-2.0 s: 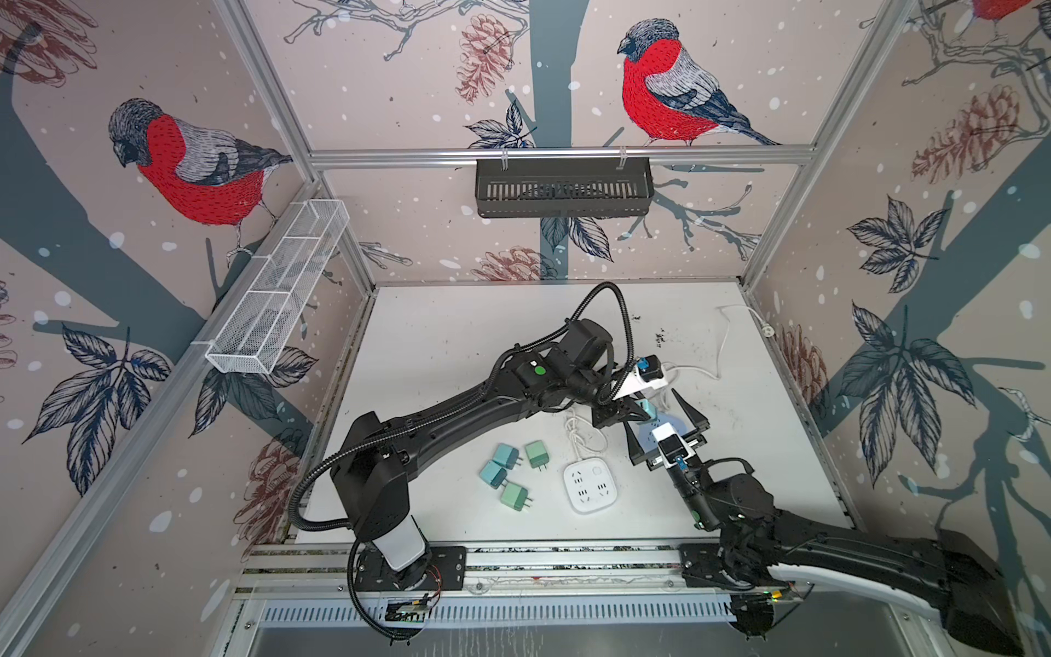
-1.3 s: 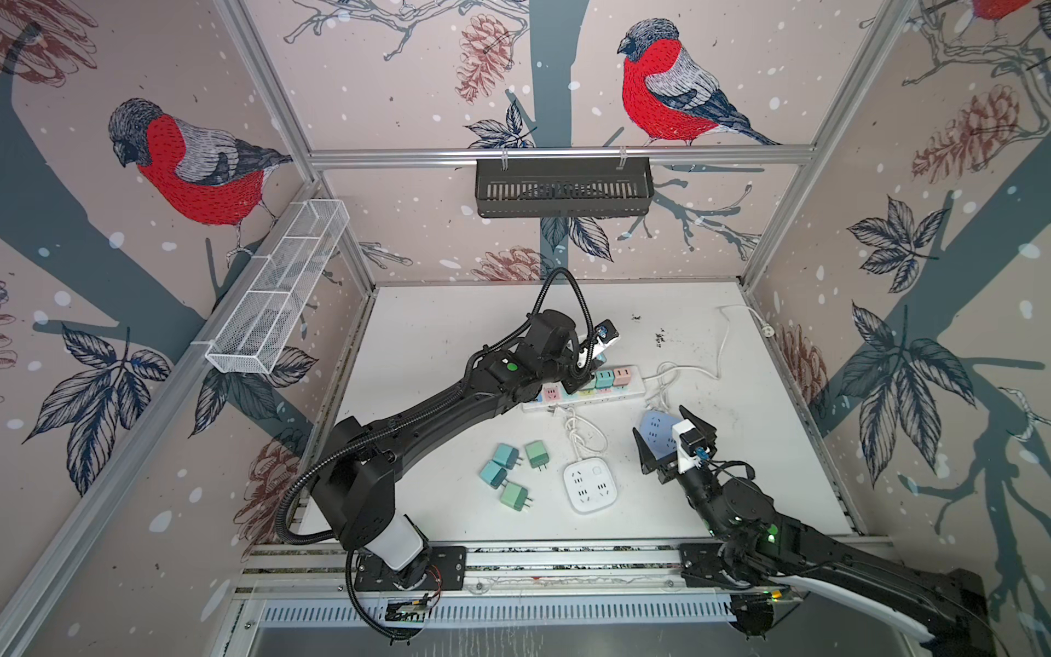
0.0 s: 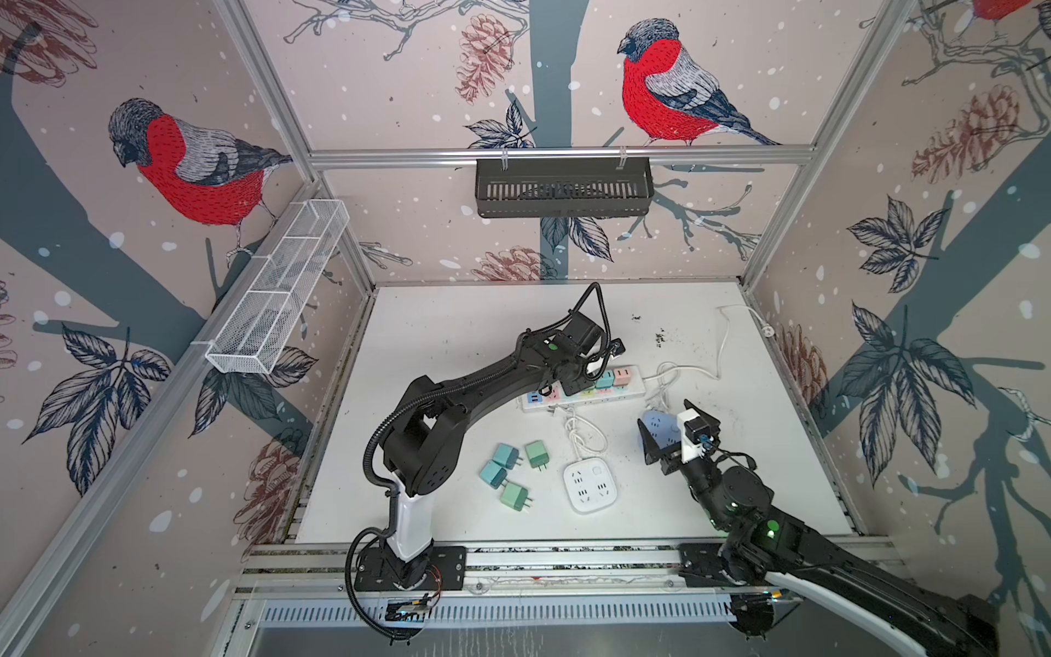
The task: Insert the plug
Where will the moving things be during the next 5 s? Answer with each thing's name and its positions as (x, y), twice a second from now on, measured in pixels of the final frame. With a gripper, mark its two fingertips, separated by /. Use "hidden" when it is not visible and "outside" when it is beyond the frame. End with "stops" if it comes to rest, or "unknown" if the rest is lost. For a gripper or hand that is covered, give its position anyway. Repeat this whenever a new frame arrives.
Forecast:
robot's left gripper: (579, 366)/(584, 376) (571, 370)/(576, 380) (572, 374)/(576, 385) (572, 374)/(575, 384) (573, 375)/(576, 385) (573, 379)/(576, 389) (574, 381)/(576, 391) (569, 362)/(581, 399) (544, 329)/(571, 366) (522, 306)/(562, 328) (484, 299)/(526, 292)
robot's right gripper: (639, 420)/(683, 402) (639, 421)/(682, 402) (641, 421)/(685, 403) (642, 421)/(686, 403) (642, 421)/(686, 403) (643, 421)/(686, 403) (643, 422)/(687, 404) (660, 411)/(705, 404) (672, 381)/(713, 393) (629, 382)/(670, 380) (585, 441)/(616, 421)

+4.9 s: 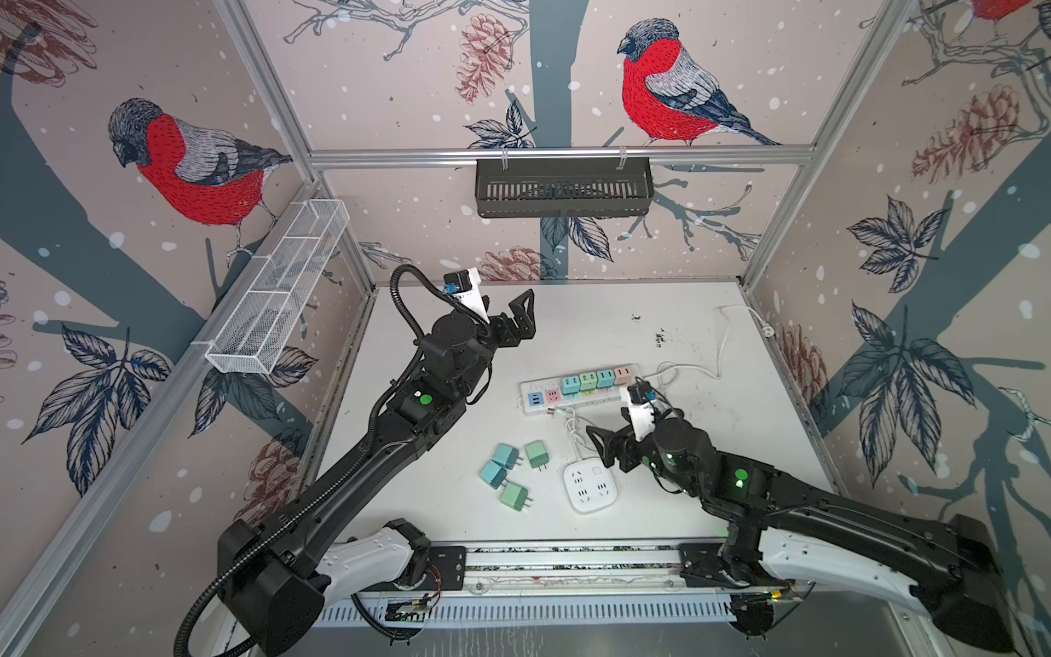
green plug adapter: (514, 494) (514, 494) (514, 494) (514, 494) (514, 495) (512, 496) (513, 497) (520, 501) (541, 474) (580, 405) (606, 379)
robot's left gripper: (488, 298)/(531, 292) (472, 312)/(515, 305) (486, 311)/(528, 308) (470, 315)/(513, 307) (449, 316)/(493, 300) (456, 316)/(500, 300) (458, 317)/(502, 303) (471, 317)/(513, 301) (481, 329)/(523, 321) (503, 320)/(543, 327) (528, 322)/(561, 341)
robot's right gripper: (588, 428)/(621, 410) (579, 452)/(609, 430) (543, 461)/(567, 436) (524, 476)/(545, 451) (501, 501)/(519, 474) (504, 517)/(521, 488) (505, 512)/(519, 489) (521, 507)/(532, 489) (518, 493)/(532, 476) (575, 408)/(594, 399) (593, 385)/(610, 372)

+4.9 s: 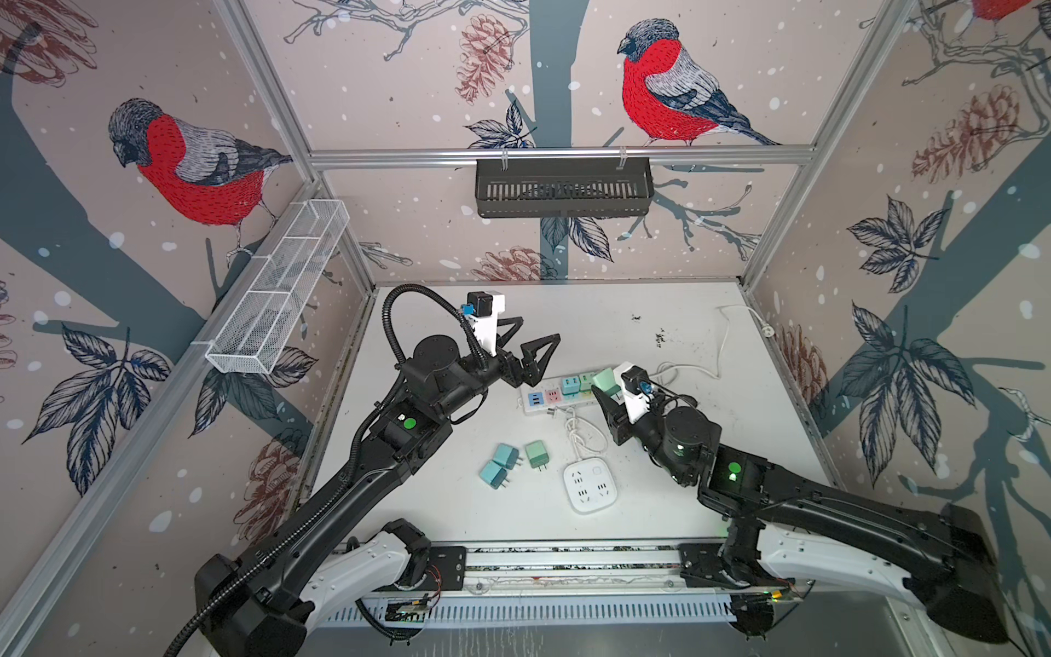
green plug adapter: (604, 381) (614, 371) (614, 392) (619, 401) (634, 404) (642, 396) (644, 393) (642, 390) (630, 384) (621, 376) (617, 366)
robot's left gripper: (523, 320)/(558, 337) (543, 331)/(571, 355) (565, 334)/(590, 360) (592, 347)/(613, 376) (626, 364)/(645, 389) (627, 375)/(646, 403) (638, 381)/(652, 404) (648, 391)/(655, 401) (637, 378)/(645, 391) (615, 382)/(622, 396) (617, 360)/(625, 374)
robot's right gripper: (594, 386)/(612, 374) (605, 376)/(621, 363) (601, 399)/(615, 384) (609, 404)/(625, 389) (622, 404)/(640, 390) (628, 399)/(647, 386) (628, 399)/(647, 386) (629, 398)/(648, 385) (611, 394)/(654, 360) (634, 431)/(670, 408) (629, 432)/(665, 412)

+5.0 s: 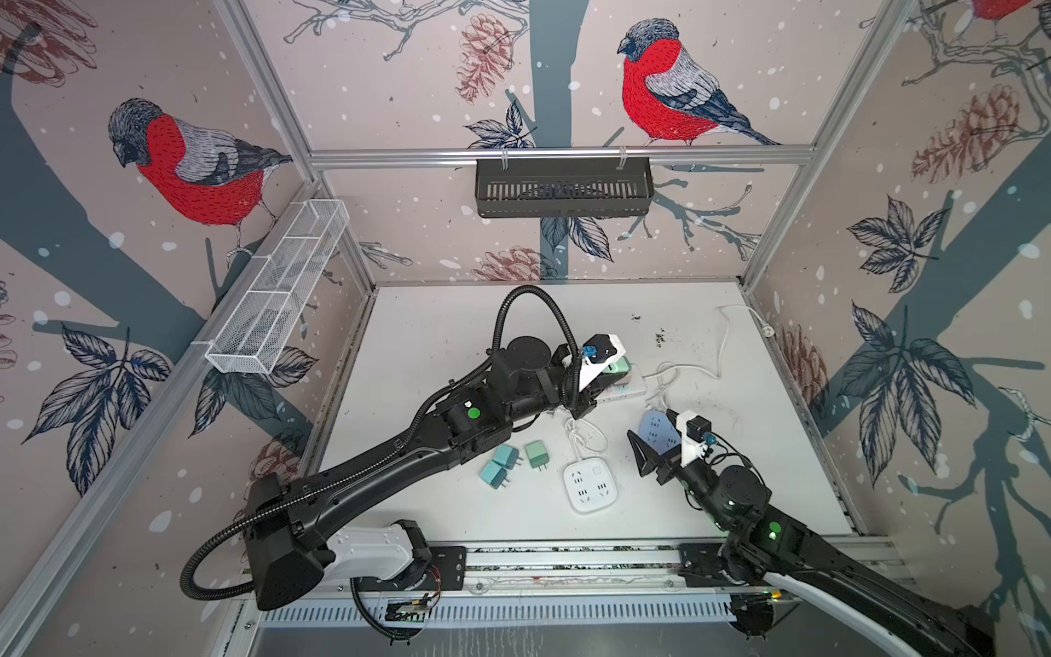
robot's left gripper: (617, 360)/(625, 374) (623, 290)/(632, 302) (585, 314)/(591, 325) (560, 348)/(566, 358) (546, 374)/(550, 385) (549, 378)/(552, 389) stops

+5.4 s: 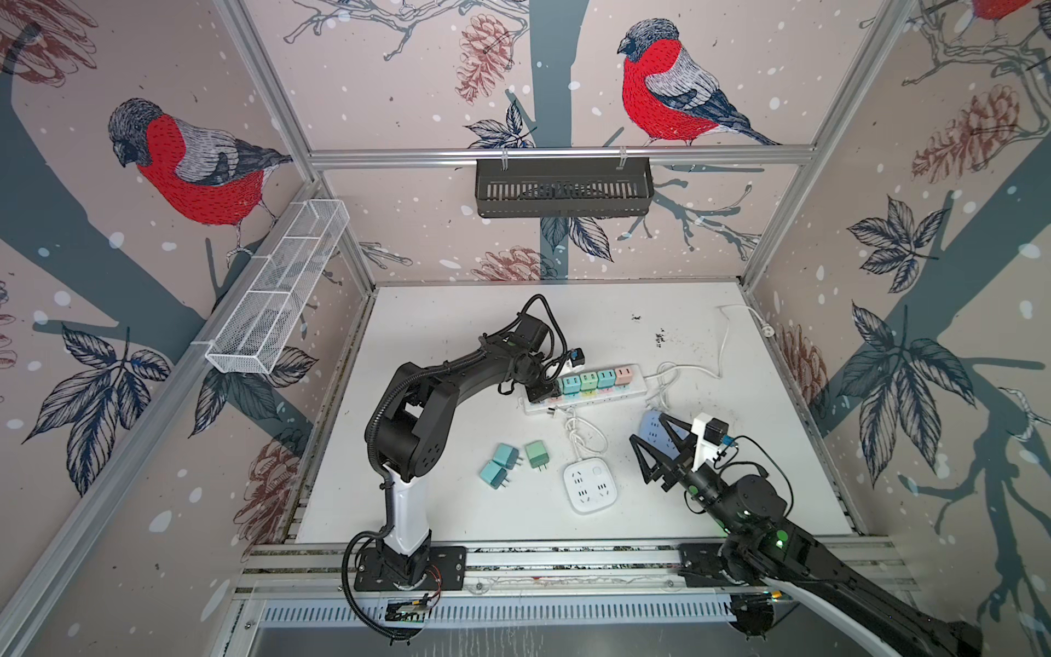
robot's left gripper: (556, 386)/(559, 395) (548, 359)/(562, 391) (509, 325)/(551, 344) (478, 371)/(520, 379) (486, 370)/(527, 379) (489, 370)/(530, 380) (491, 371)/(531, 381) (491, 371)/(531, 381) (487, 370)/(528, 378) (462, 372)/(503, 369) (460, 371)/(502, 369)
robot's right gripper: (632, 436)/(660, 416) (638, 428)/(666, 415) (642, 417)/(672, 413) (597, 419)/(628, 411) (585, 434)/(611, 425) (562, 448)/(586, 436) (568, 451)/(586, 442) (583, 449)/(596, 443) (577, 449)/(593, 440) (544, 458)/(566, 443) (522, 468)/(546, 453)

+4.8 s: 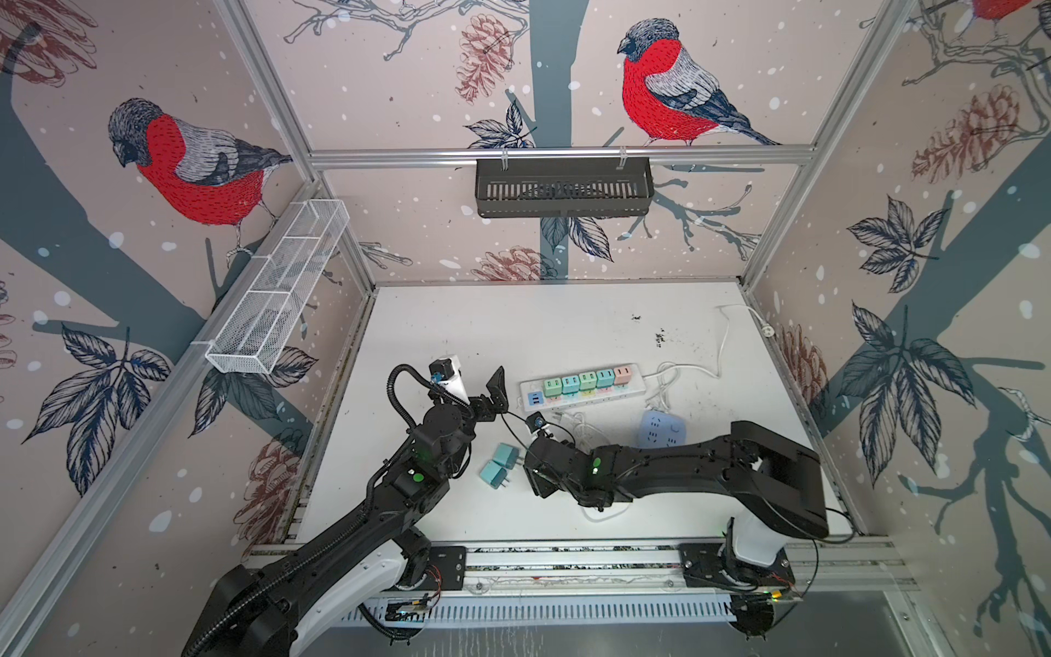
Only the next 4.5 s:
green plug adapter: hidden hidden hidden hidden (579, 420) (596, 402) (608, 417) stops
robot's left gripper: (460, 372)/(501, 369) (459, 371)/(501, 368) (458, 370)/(500, 368) (476, 369)/(510, 371) (497, 367)/(523, 376) (525, 372)/(544, 385) (577, 395)/(589, 418) (597, 399)/(611, 430) (612, 413)/(621, 434) (616, 419)/(623, 440)
robot's right gripper: (525, 469)/(549, 454) (525, 466)/(547, 453) (529, 460)/(546, 450) (538, 464)/(553, 453) (563, 420)/(580, 408) (599, 408)/(615, 392) (606, 432)/(619, 414) stops

